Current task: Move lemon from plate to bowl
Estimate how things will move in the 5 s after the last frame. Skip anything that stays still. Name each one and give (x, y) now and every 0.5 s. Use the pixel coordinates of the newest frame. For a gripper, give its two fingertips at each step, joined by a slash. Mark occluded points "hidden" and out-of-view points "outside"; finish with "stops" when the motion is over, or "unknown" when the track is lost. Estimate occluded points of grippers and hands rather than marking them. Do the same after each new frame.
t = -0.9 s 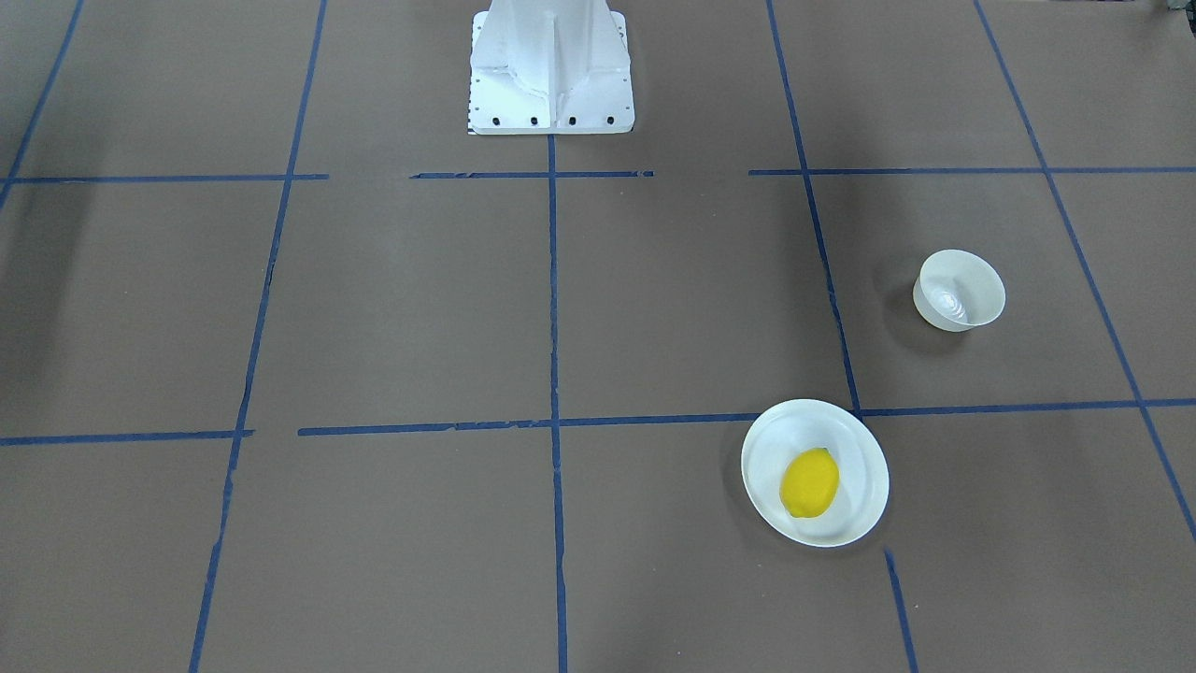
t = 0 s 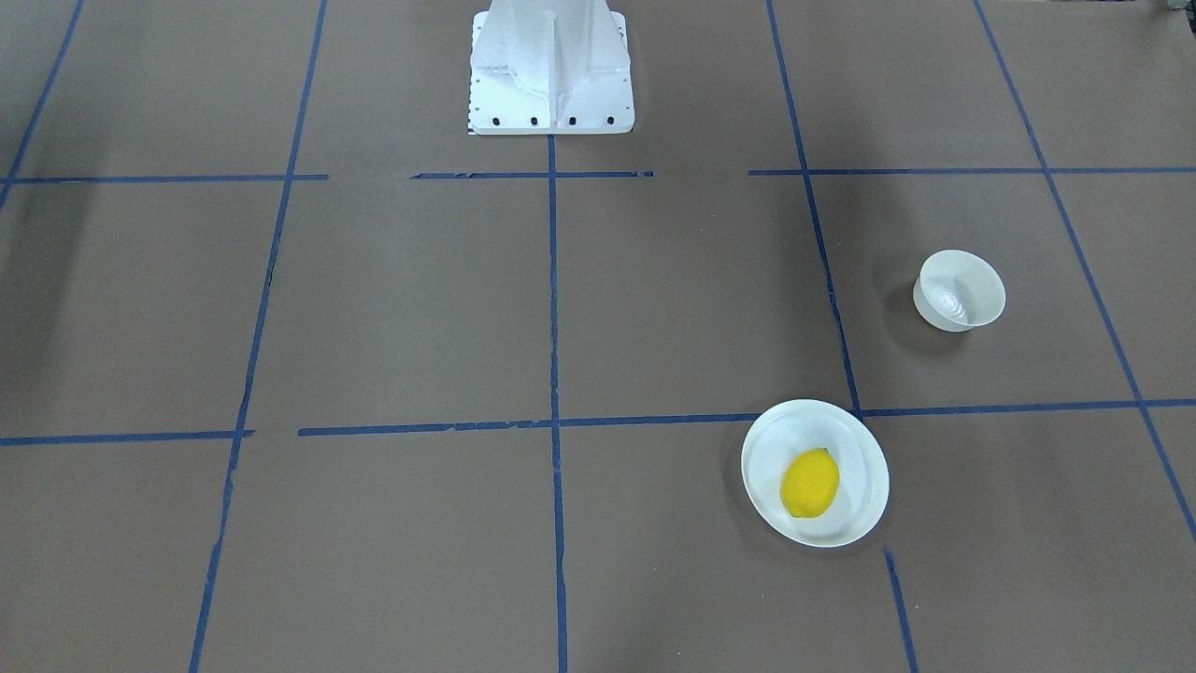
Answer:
yellow lemon: (809, 482) (809, 482) (809, 482) (809, 482) (809, 482) (813, 480) (840, 467) (867, 453) (946, 360) (1011, 279) (1008, 281)
black robot gripper: outside outside (882, 363)/(950, 398) (800, 445)/(854, 478) (793, 458)/(843, 489) (790, 467)/(837, 497) (816, 453)/(865, 482) (842, 438)/(892, 466) (920, 347)/(975, 367) (983, 268)/(1041, 280) (979, 271)/(1037, 279)

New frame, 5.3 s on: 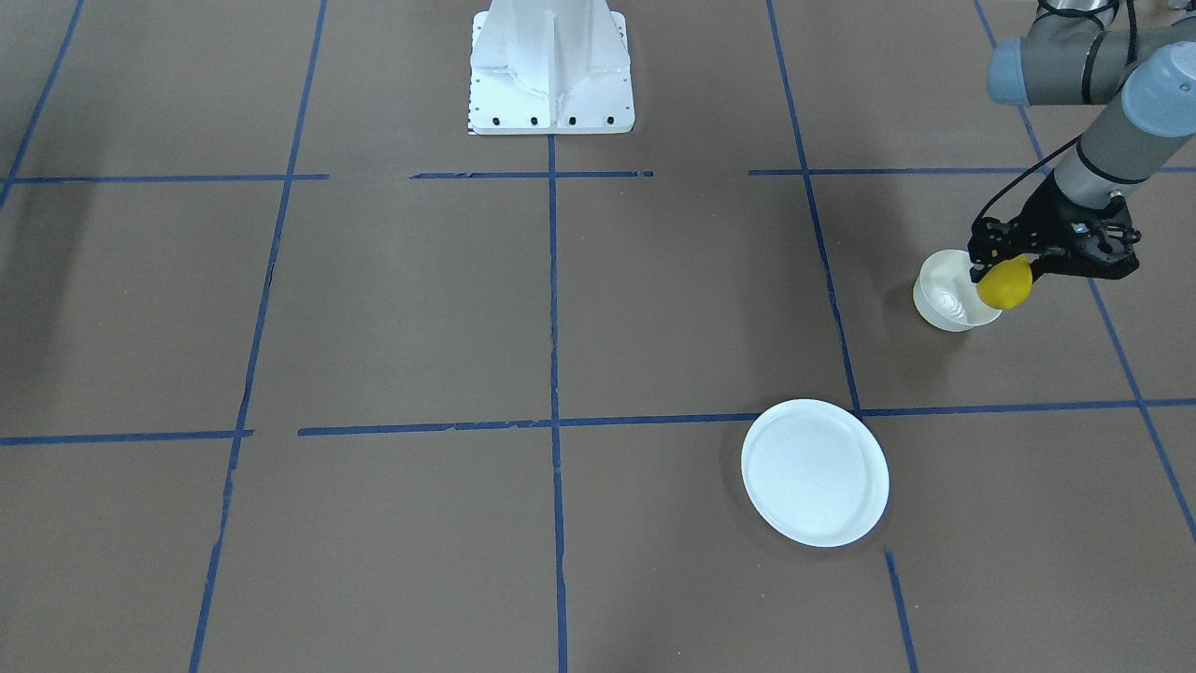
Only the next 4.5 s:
yellow lemon: (1005, 282) (982, 285) (966, 286) (960, 286) stops
black robot gripper: (977, 273)/(1035, 279) (957, 274)/(1013, 283) (956, 273)/(1016, 286) (987, 267)/(1060, 284) outside outside outside outside outside outside

